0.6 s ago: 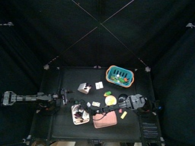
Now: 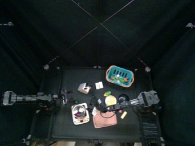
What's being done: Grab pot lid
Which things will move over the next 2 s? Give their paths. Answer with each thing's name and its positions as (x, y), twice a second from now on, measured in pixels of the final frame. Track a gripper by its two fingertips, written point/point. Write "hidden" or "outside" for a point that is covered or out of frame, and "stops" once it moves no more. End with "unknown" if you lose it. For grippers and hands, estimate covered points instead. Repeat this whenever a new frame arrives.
right gripper: (88, 110)/(92, 103) (108, 107)/(110, 101) (120, 105)/(126, 102) (121, 104)/(128, 101) (121, 103)/(129, 101)

